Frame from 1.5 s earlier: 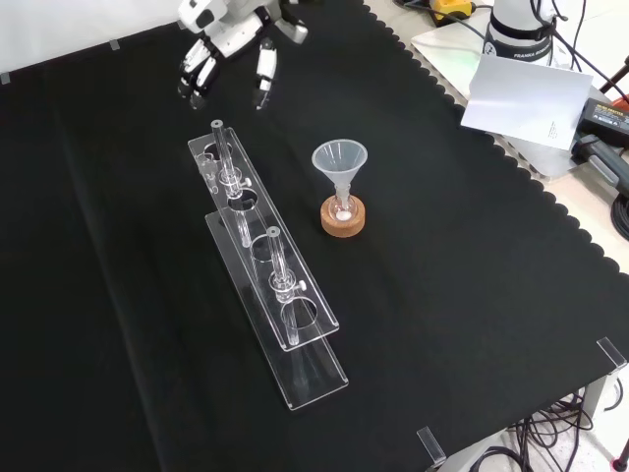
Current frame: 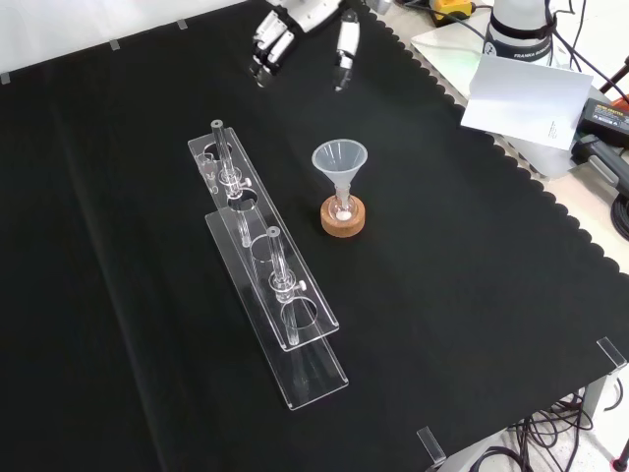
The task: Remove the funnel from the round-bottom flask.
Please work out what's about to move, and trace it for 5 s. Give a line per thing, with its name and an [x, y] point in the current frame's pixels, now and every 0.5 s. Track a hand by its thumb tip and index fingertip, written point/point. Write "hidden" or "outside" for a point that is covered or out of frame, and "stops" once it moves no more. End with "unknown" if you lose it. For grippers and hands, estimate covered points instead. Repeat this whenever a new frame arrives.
white five-fingered robot hand: [338, 88]/[262, 85] [370, 102]/[285, 102] [378, 117]/[291, 120] [381, 131]/[295, 140] [385, 139]/[299, 152] [389, 147]/[303, 164] [386, 154]/[302, 170] [384, 159]/[301, 175] [383, 167]/[302, 182] [374, 167]/[309, 182] [376, 163]/[309, 174]

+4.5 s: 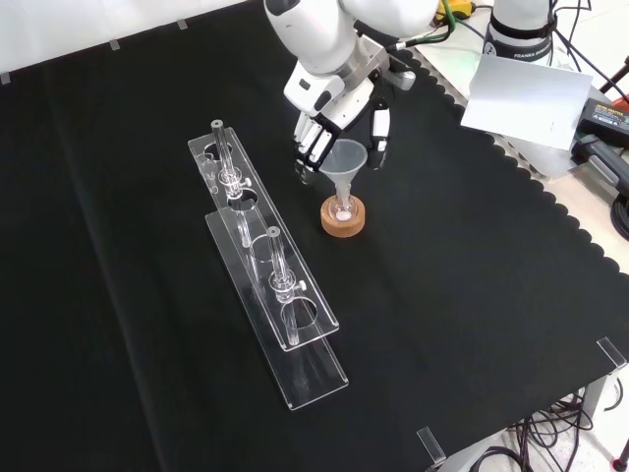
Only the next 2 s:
translucent plastic funnel: [340, 168] [344, 164] [346, 158] [349, 144] [352, 124]
white five-fingered robot hand: [374, 167]/[309, 182] [376, 163]/[309, 174] [377, 158]/[311, 167] [381, 145]/[314, 151] [386, 127]/[317, 131]

